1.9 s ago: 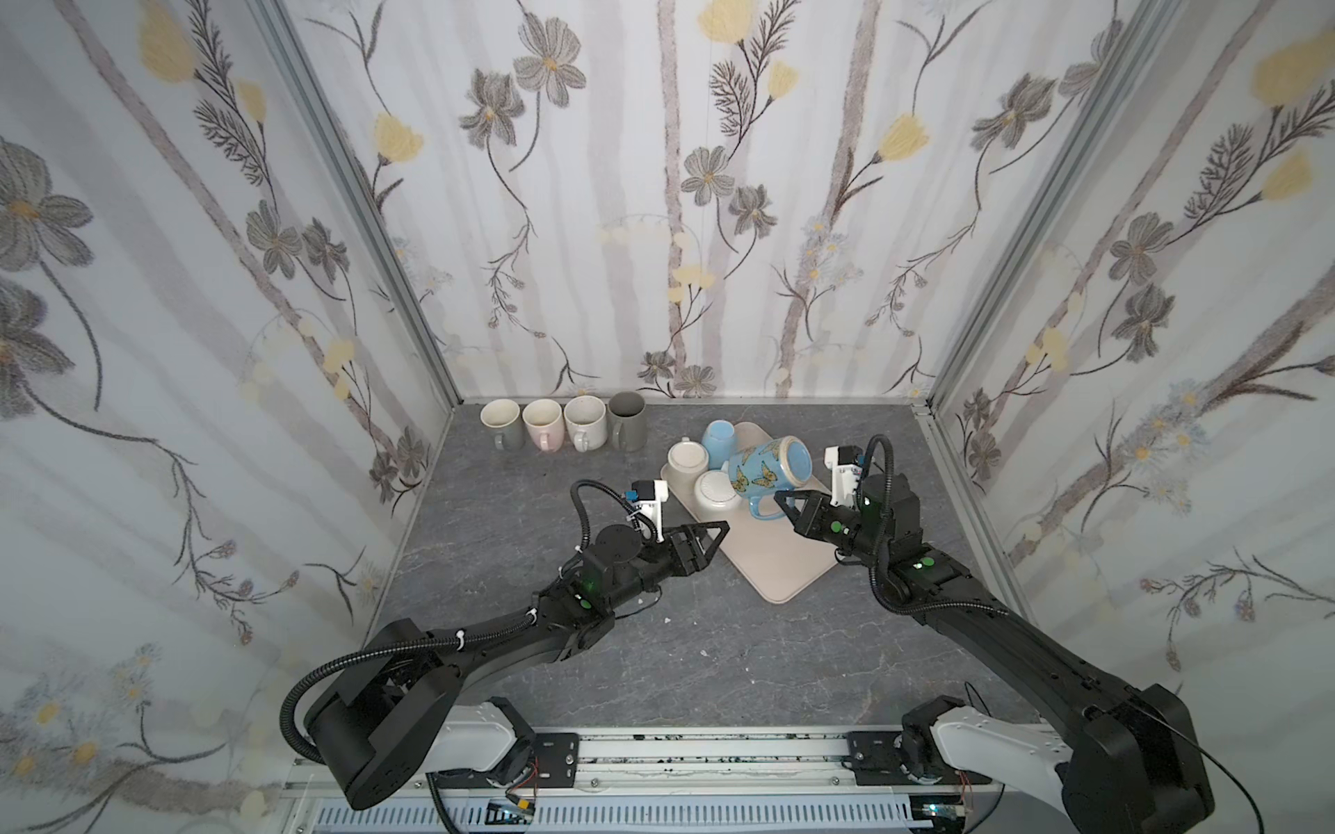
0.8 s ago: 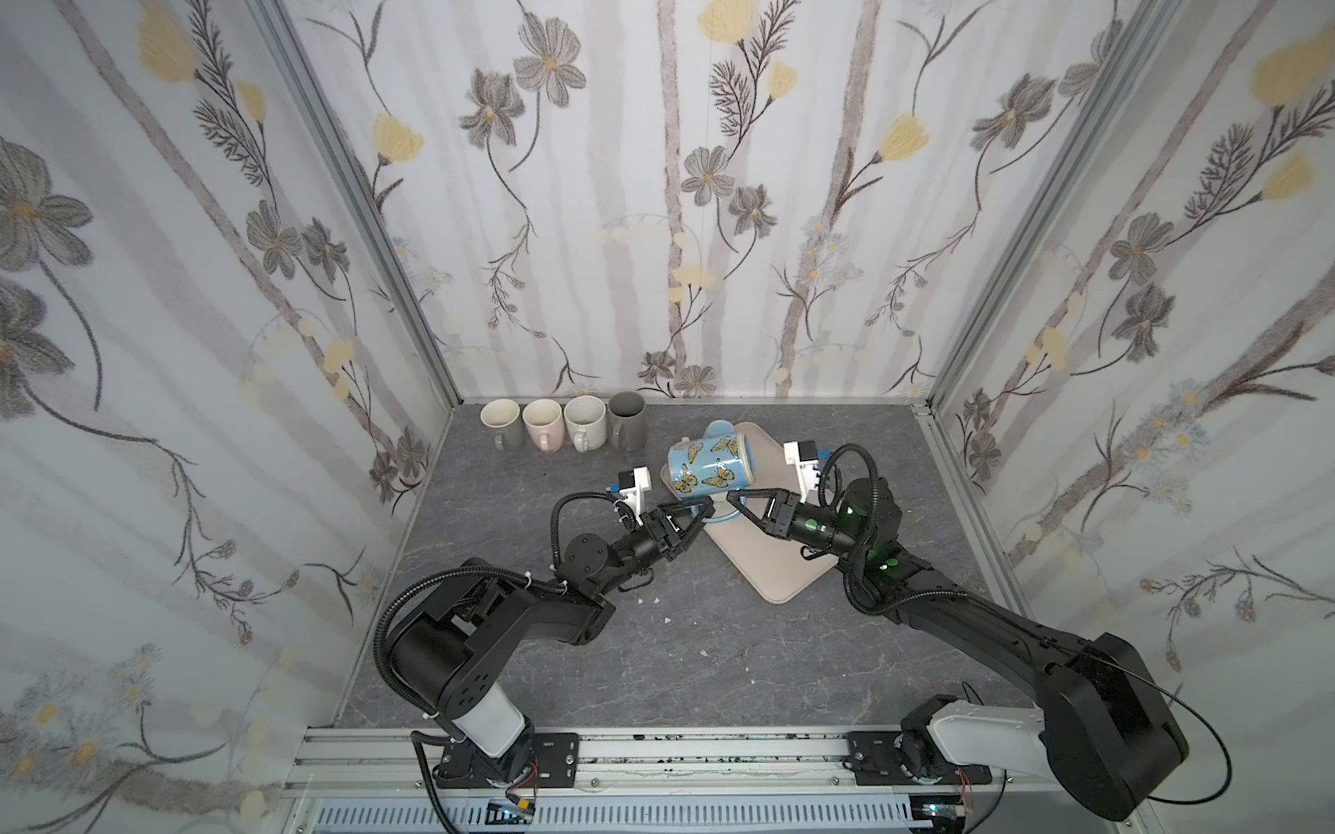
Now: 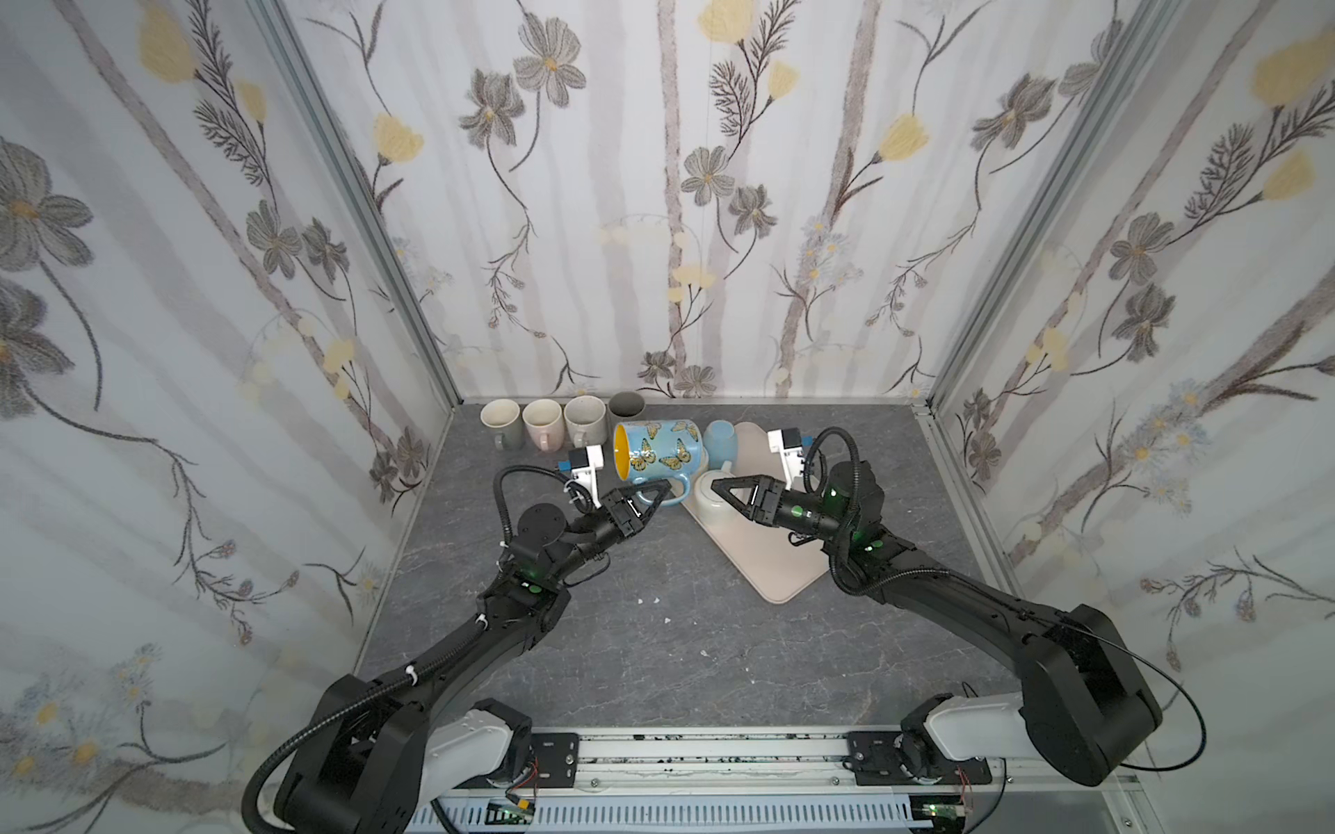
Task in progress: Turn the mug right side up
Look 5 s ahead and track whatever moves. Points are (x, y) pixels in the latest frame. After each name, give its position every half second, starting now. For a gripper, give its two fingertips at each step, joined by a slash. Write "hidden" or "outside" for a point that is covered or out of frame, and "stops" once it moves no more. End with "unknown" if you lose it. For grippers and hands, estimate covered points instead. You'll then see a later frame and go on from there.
blue butterfly mug: (659, 455) (607, 450) (585, 451) stops
plain white mug: (715, 494) (715, 494) (715, 494) hidden (749, 486) (777, 492) (787, 497) (788, 498) (791, 501) (798, 508) (801, 510)
robot's left gripper: (664, 484)/(666, 483) (593, 469)/(600, 467) (585, 487)/(592, 486) (588, 483)/(595, 482) (584, 489)/(592, 488) (574, 480)/(595, 478) (655, 467)/(676, 469) (748, 450)/(762, 452) (762, 481)/(775, 484) (766, 529)/(780, 531) (734, 539)/(751, 541)
robot's right gripper: (713, 485)/(721, 488) (712, 490)/(733, 493) (682, 499)/(709, 495) (684, 505)/(711, 495) (726, 500)/(751, 492) (786, 503)/(811, 499) (783, 501)/(808, 499) (787, 540)/(809, 541) (797, 550)/(815, 554) (800, 532)/(826, 538) (780, 531)/(811, 535)

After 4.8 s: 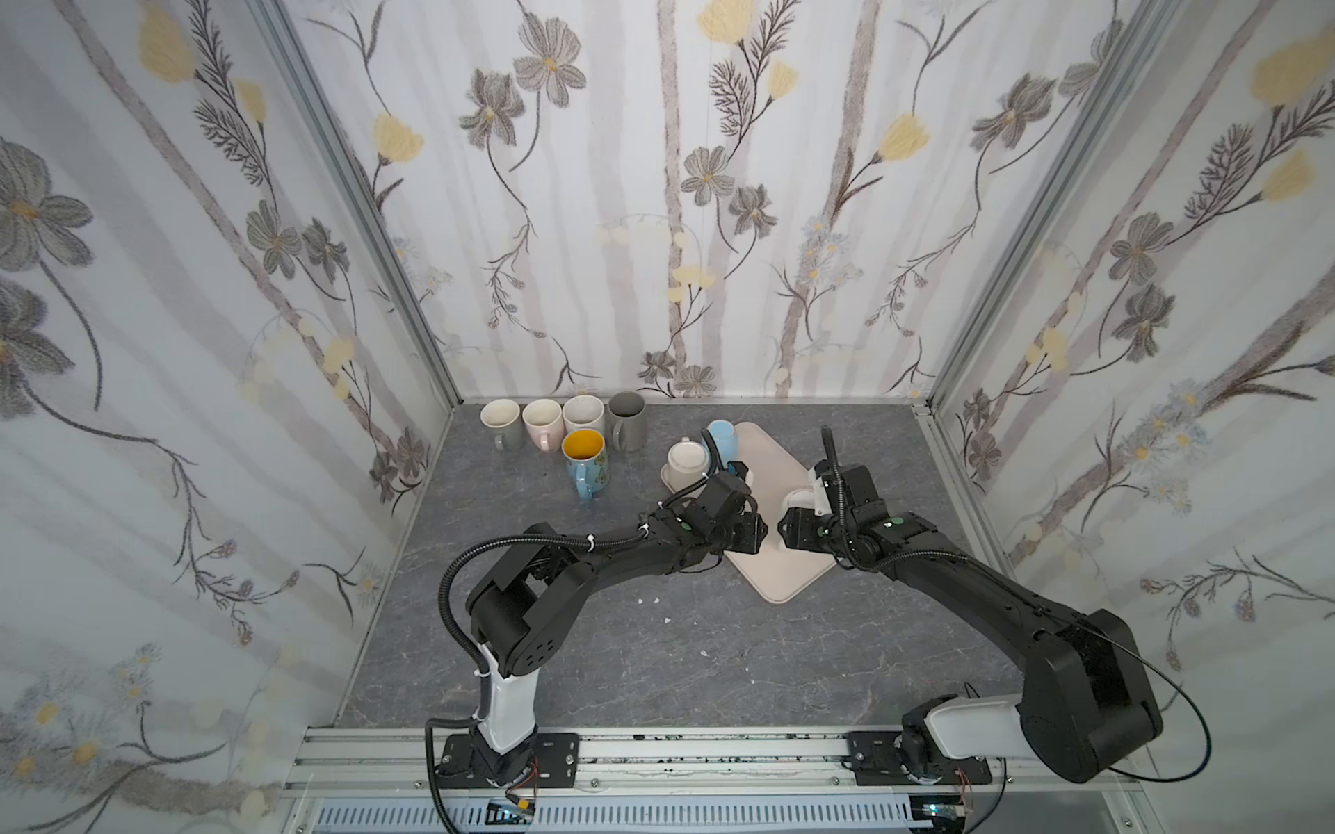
plain white mug: (801, 511) (802, 510) (803, 509) (767, 493) (727, 477) (696, 466) (671, 459) (670, 455) (626, 444) (546, 434) (529, 448)
robot's left gripper: (750, 529)/(766, 530) (715, 546)/(732, 548) (695, 552)/(712, 553) (686, 548)/(702, 547) (658, 526)/(677, 521) (674, 516)/(682, 513) (683, 500)/(683, 498) (684, 490)/(683, 490) (662, 481)/(664, 481) (552, 466)/(557, 464) (526, 474)/(532, 473)
robot's right gripper: (780, 527)/(810, 530) (789, 534)/(811, 538) (806, 534)/(810, 534) (799, 534)/(803, 535) (752, 507)/(755, 507) (701, 499)/(701, 499) (690, 497)/(689, 497) (688, 495)/(688, 495) (696, 491)/(708, 487) (723, 500)/(738, 500) (732, 495)/(748, 497)

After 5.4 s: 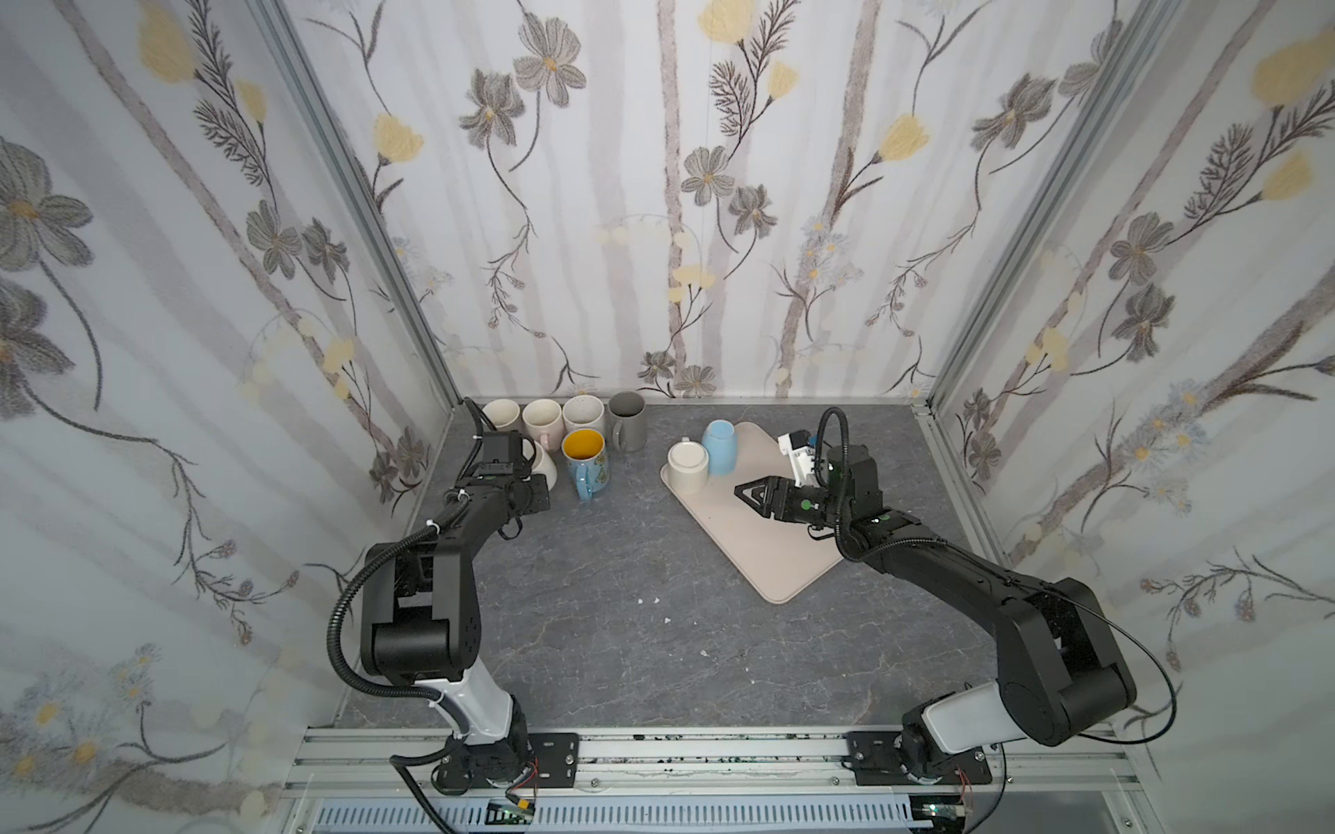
white mug with red interior: (686, 465) (686, 465) (686, 465) (686, 465) (687, 466) (702, 480) (752, 521) (785, 536) (787, 536) (797, 530) (803, 523)
robot's left gripper: (530, 497)/(536, 496) (541, 500)/(546, 500) (533, 485)/(553, 484) (588, 440)/(609, 440) (675, 421)/(694, 422) (683, 443)/(701, 442) (725, 510)/(745, 508) (720, 507)/(740, 509) (707, 526)/(727, 528) (690, 544)/(710, 546) (688, 544)/(708, 547)
robot's right gripper: (736, 491)/(751, 493) (738, 494)/(753, 497) (746, 489)/(765, 493) (745, 501)/(765, 506) (754, 515)/(774, 520) (767, 526)/(789, 530) (773, 525)/(794, 530) (777, 539)/(803, 544) (757, 558)/(793, 566) (781, 545)/(817, 552) (796, 548)/(809, 549)

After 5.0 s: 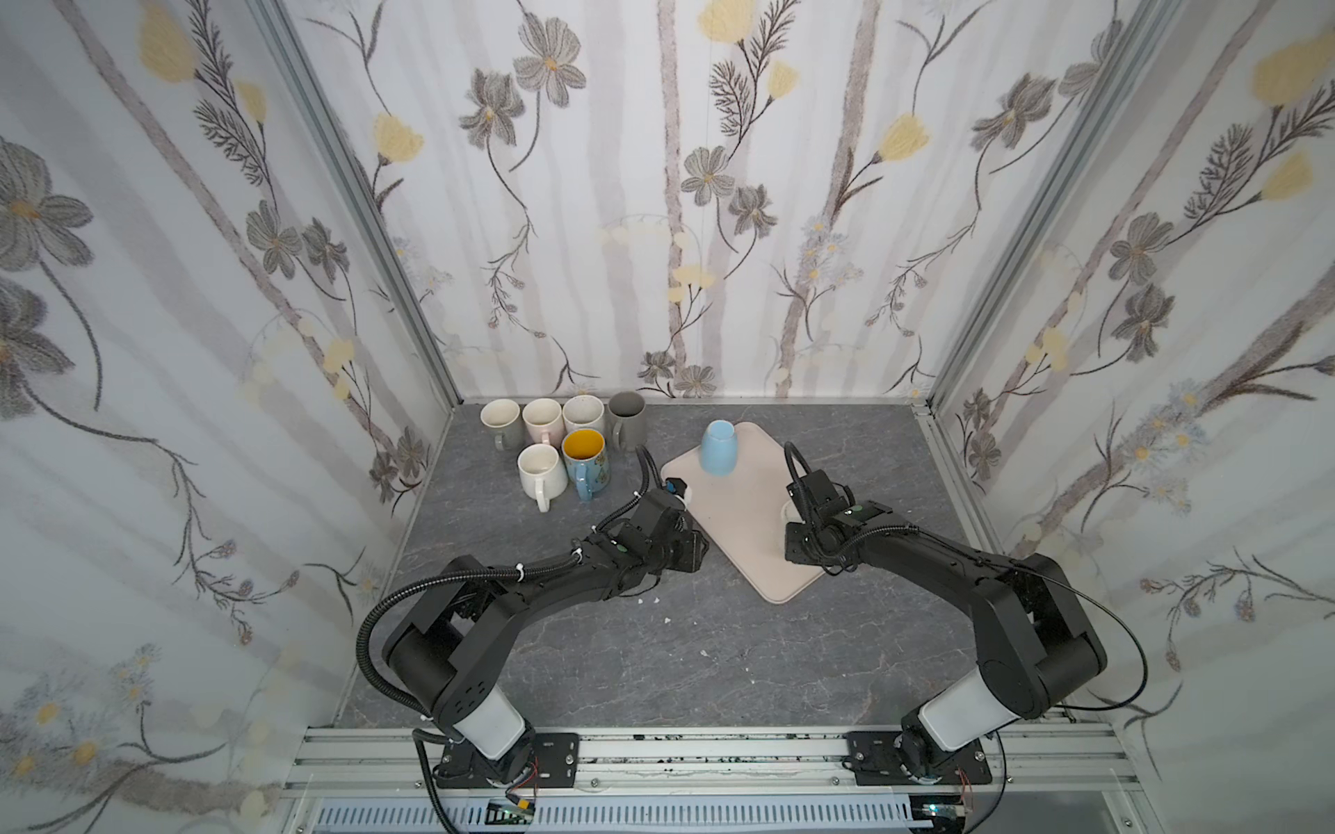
white mug with red interior: (803, 523) (797, 507) (770, 471) (725, 451) (691, 449) (683, 452) (676, 445) (618, 418) (524, 408) (485, 440) (489, 460)
robot's left gripper: (688, 544)/(708, 547) (683, 534)/(704, 536) (677, 516)/(695, 516) (699, 505)/(705, 503) (690, 493)/(690, 490) (687, 483)/(686, 482) (676, 480)/(676, 480) (630, 445)/(632, 444) (521, 438)/(525, 437) (482, 465)/(486, 463) (485, 485)/(489, 483)
robot's right gripper: (796, 548)/(809, 549) (804, 533)/(809, 533) (777, 499)/(781, 499) (724, 482)/(726, 483) (699, 484)/(700, 484) (692, 485)/(692, 485) (702, 477)/(710, 478) (731, 477)/(746, 481) (727, 442)/(756, 445) (702, 412)/(736, 412) (709, 424)/(736, 424)

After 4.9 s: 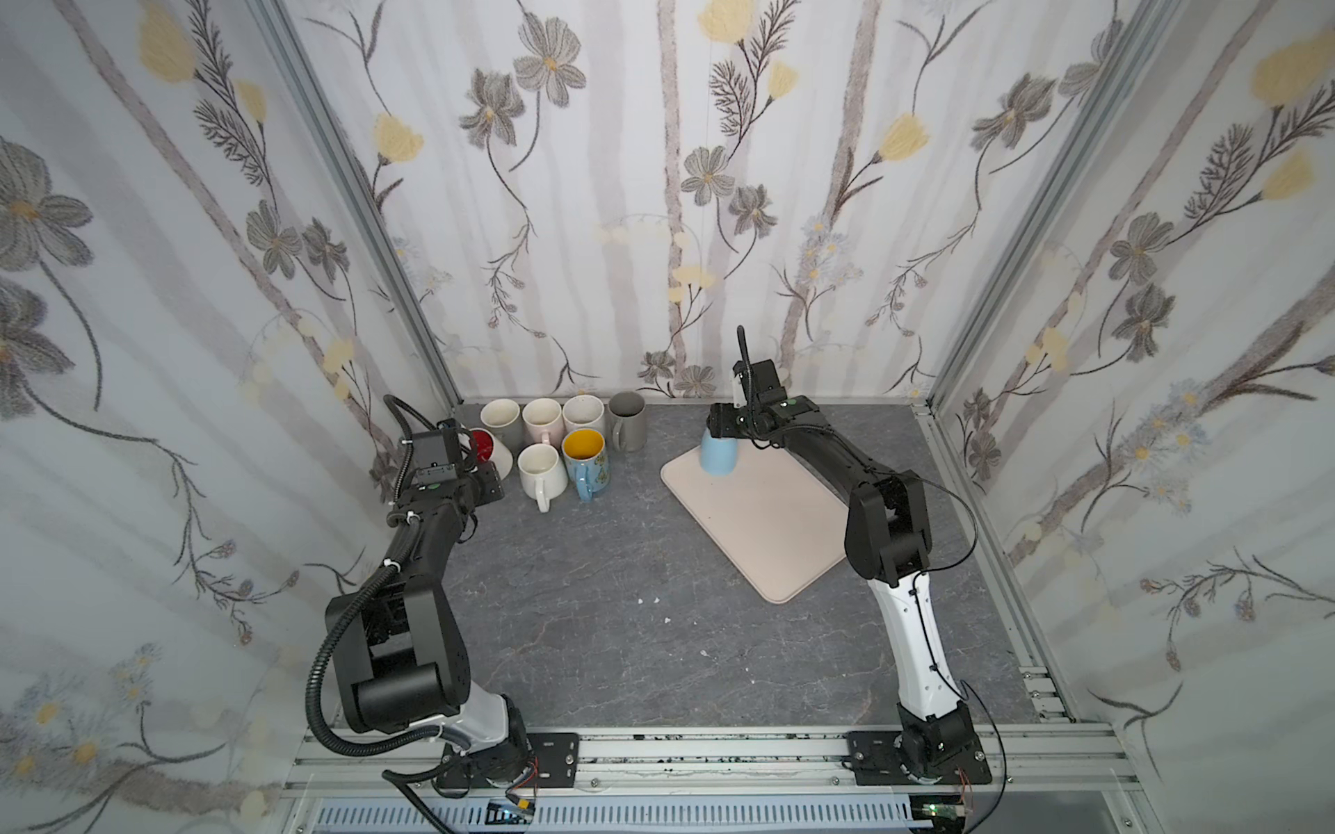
plain light blue mug: (720, 446) (720, 449) (724, 459) (728, 465) (728, 465) (728, 467) (731, 486) (733, 501) (731, 497) stops
robot's left gripper: (484, 481)/(488, 480) (488, 495)/(492, 493) (494, 497)/(498, 496) (478, 474)/(500, 467) (594, 449)/(614, 448) (708, 489)/(726, 494) (719, 505)/(737, 510) (712, 506)/(732, 508) (700, 507)/(721, 508) (662, 523)/(685, 523) (643, 529)/(667, 527)
robot's right gripper: (709, 421)/(739, 422) (719, 428)/(735, 429) (734, 448)/(748, 448) (739, 441)/(758, 441) (728, 414)/(738, 415) (713, 424)/(718, 425) (734, 460)/(737, 460) (746, 519)/(750, 518) (736, 510)/(762, 504) (726, 509)/(741, 506) (739, 502)/(743, 501)

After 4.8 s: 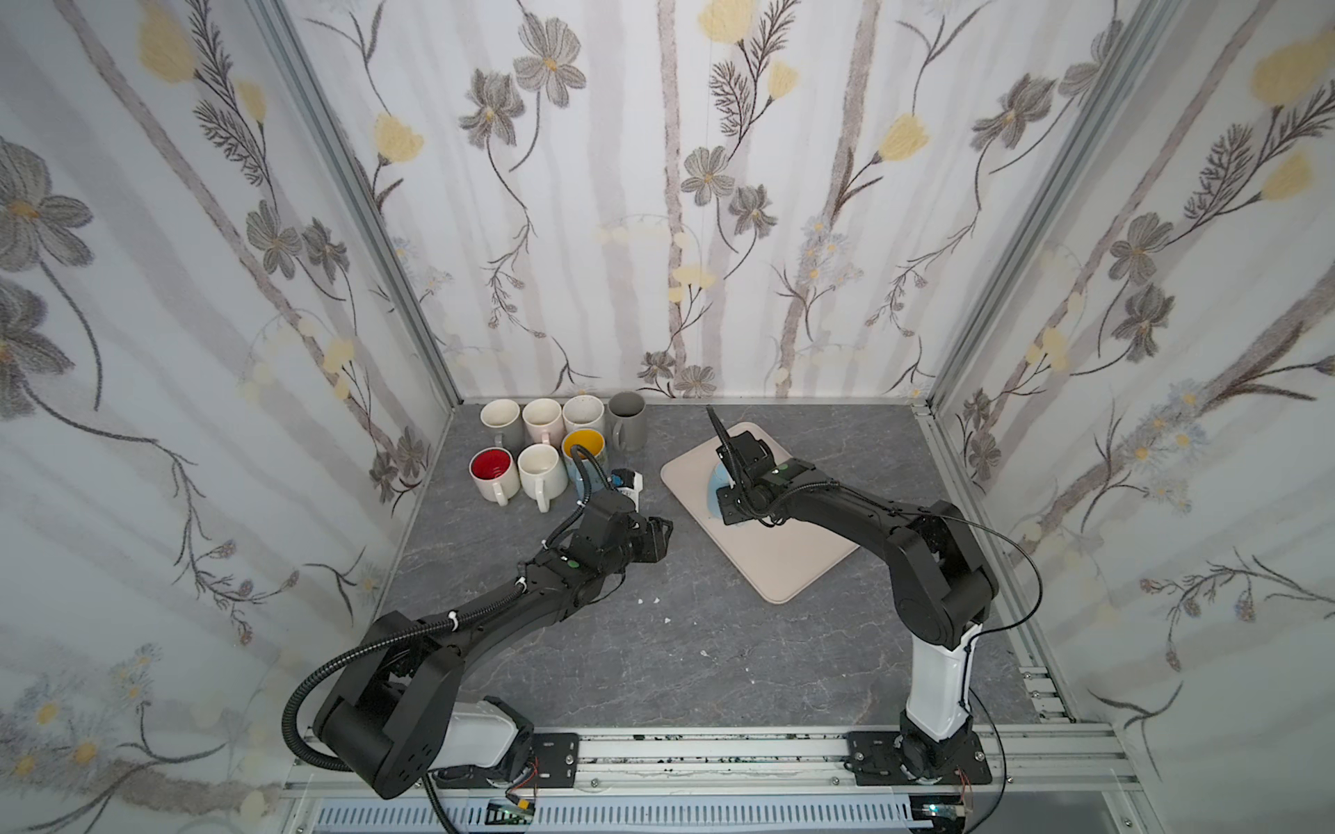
plain light blue mug: (728, 492) (736, 477) (730, 448) (711, 433) (703, 425) (704, 427) (694, 413) (657, 415) hidden hidden hidden
robot's left gripper: (648, 527)/(671, 526) (654, 525)/(676, 522) (690, 509)/(705, 506) (701, 480)/(707, 474) (708, 451)/(707, 447) (699, 450)/(699, 448) (696, 439)/(698, 437) (661, 438)/(665, 437) (644, 459)/(648, 459) (630, 471)/(644, 470) (617, 444)/(645, 443)
robot's right gripper: (736, 503)/(737, 503) (742, 495)/(745, 495) (734, 468)/(736, 469) (714, 455)/(715, 456) (708, 452)/(709, 454) (722, 452)/(731, 462) (755, 458)/(771, 465) (774, 469)/(799, 473) (795, 482)/(824, 487) (803, 490)/(835, 495) (838, 499)/(884, 511)

